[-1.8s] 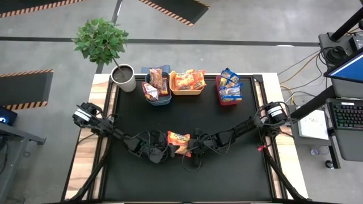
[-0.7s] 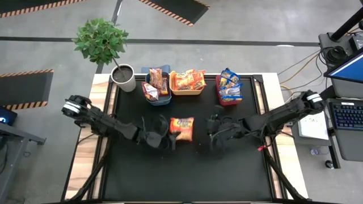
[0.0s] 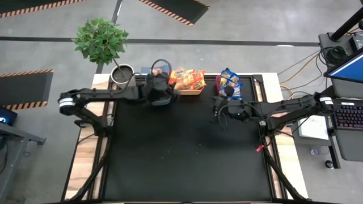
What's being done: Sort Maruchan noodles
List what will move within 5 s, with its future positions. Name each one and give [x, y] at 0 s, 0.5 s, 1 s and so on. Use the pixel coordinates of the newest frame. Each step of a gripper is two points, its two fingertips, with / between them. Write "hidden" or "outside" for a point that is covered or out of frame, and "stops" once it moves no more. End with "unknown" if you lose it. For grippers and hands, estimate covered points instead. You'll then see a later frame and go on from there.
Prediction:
left gripper: [176, 83]/[176, 85] [188, 83]/[187, 85] [193, 82]/[192, 84] [198, 81]/[195, 83] [198, 80]/[192, 85] [194, 82]/[188, 88] [176, 95]/[172, 100] [157, 107]/[156, 113] [150, 111]/[149, 116] [145, 113]/[144, 118] [145, 114]/[145, 119]
right gripper: [212, 98]/[213, 107] [213, 92]/[214, 101] [213, 92]/[213, 101] [213, 92]/[213, 100] [213, 92]/[213, 100] [213, 93]/[213, 101] [213, 98]/[214, 105] [213, 104]/[215, 109] [223, 105]/[225, 110] [236, 105]/[238, 111] [238, 106]/[240, 111]

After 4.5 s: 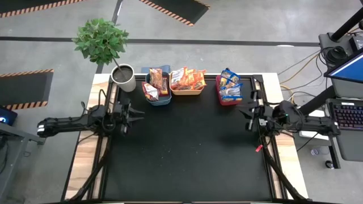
right gripper: [236, 105]/[238, 111] [238, 106]/[240, 111] [236, 111]/[238, 115] [232, 120]/[234, 122] stops

